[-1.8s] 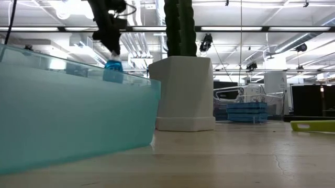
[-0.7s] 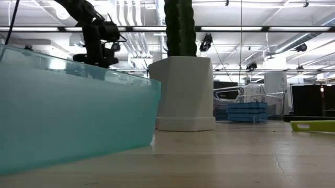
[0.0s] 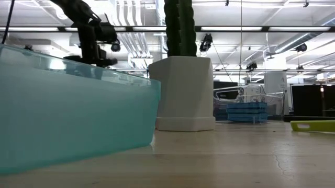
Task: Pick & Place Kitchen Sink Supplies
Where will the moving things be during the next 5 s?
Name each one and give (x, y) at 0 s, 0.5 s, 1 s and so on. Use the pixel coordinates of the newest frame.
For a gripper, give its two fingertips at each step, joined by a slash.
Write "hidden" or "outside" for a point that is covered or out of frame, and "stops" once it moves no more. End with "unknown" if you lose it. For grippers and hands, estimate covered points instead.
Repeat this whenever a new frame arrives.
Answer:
robot's left gripper: (93, 86)/(99, 86) (91, 82)/(99, 82) (101, 67)/(109, 65) (143, 34)/(144, 27) (159, 50)/(159, 44) (167, 61)/(167, 57) (173, 74)/(173, 70) (175, 79)/(176, 76) (176, 79)/(177, 77) (169, 75)/(171, 72) (151, 58)/(154, 55)

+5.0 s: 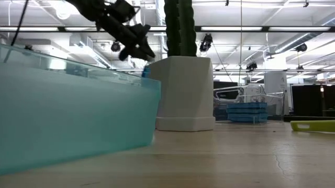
blue soap bottle: (148, 75) (113, 67) hidden hidden hidden hidden hidden hidden hidden hidden hidden
robot's left gripper: (151, 58)/(154, 55) (117, 50)/(122, 48) (110, 57)/(116, 56) (105, 68)/(111, 67) (108, 78)/(114, 77) (109, 79)/(116, 78) (109, 79)/(118, 78) (113, 67)/(122, 65) (143, 41)/(148, 38) (157, 44)/(158, 36) (168, 52)/(169, 45)

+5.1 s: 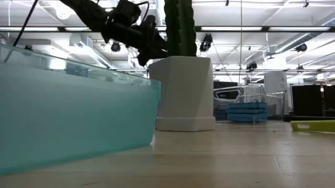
robot's left gripper: (170, 53)/(171, 46) (175, 66)/(178, 60) (173, 72)/(176, 65) (177, 71)/(180, 65) (180, 73)/(182, 67) (180, 71)/(182, 68) (168, 57)/(170, 53) (125, 46)/(130, 43) (99, 46)/(105, 44) (89, 63)/(94, 63) (84, 69)/(89, 70)
robot's right gripper: outside outside outside/(212, 1) outside/(212, 3) outside/(212, 3) outside/(212, 3) outside/(213, 4) outside stops

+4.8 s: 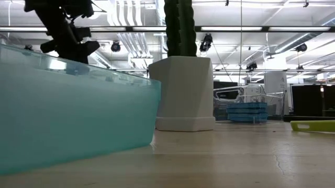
robot's left gripper: (85, 68)/(90, 68) (83, 72)/(88, 73) (81, 72)/(86, 73) (82, 71)/(88, 70) (93, 47)/(99, 44) (128, 27)/(134, 21) (153, 46)/(159, 40) (171, 66)/(175, 61) (184, 77)/(187, 73) (188, 83)/(190, 80) (189, 84)/(191, 82)
robot's right gripper: outside outside outside outside outside outside outside outside/(212, 0) outside/(213, 2) outside/(213, 4) outside/(215, 5)

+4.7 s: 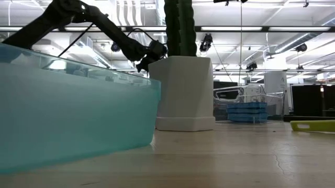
blue soap bottle: hidden hidden hidden hidden (139, 42) (119, 38) (109, 52) (99, 67) (93, 75) hidden hidden
robot's left gripper: (188, 83)/(191, 80) (189, 83)/(190, 81) (185, 66)/(187, 63) (164, 46)/(167, 43) (136, 23)/(140, 21) (118, 11)/(124, 9) (115, 20)/(121, 18) (102, 46)/(109, 45) (93, 63)/(100, 63) (91, 75)/(100, 74) (94, 76)/(103, 75)

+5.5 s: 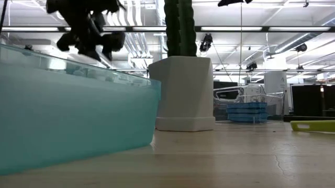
green-handled brush: (321, 126) (321, 126) (321, 126) (321, 126) (321, 126) (321, 126) (321, 126) (314, 117) (286, 49) hidden hidden
robot's left gripper: (103, 59)/(112, 59) (112, 19)/(121, 15) outside outside outside outside outside outside outside outside outside
robot's right gripper: outside/(218, 7) outside/(224, 15) outside/(272, 29) (330, 54)/outside outside outside outside outside (321, 63)/(321, 65) outside outside

